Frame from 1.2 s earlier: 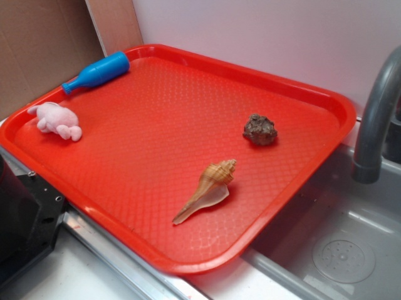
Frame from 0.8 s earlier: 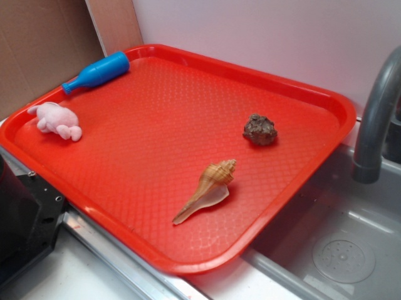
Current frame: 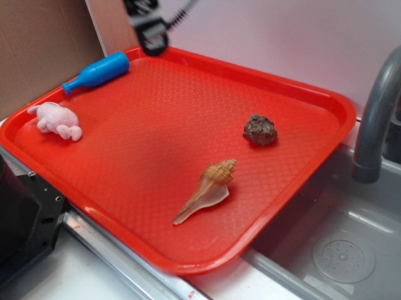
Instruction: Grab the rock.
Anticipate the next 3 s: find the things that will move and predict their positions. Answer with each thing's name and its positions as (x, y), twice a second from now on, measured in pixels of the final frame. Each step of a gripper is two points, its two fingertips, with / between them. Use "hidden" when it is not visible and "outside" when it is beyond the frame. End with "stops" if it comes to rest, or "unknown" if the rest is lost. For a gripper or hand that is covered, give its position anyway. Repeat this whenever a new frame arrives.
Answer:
rough brown rock: (259, 130) (259, 130) (259, 130) (259, 130) (259, 130) (256, 132) (232, 106)
robot's right gripper: (132, 14)/(146, 39) (200, 63)/(208, 90) (206, 72)/(213, 98) (236, 85)/(240, 118) (252, 106)/(257, 139) (268, 124)/(272, 152) (257, 126)/(260, 148)

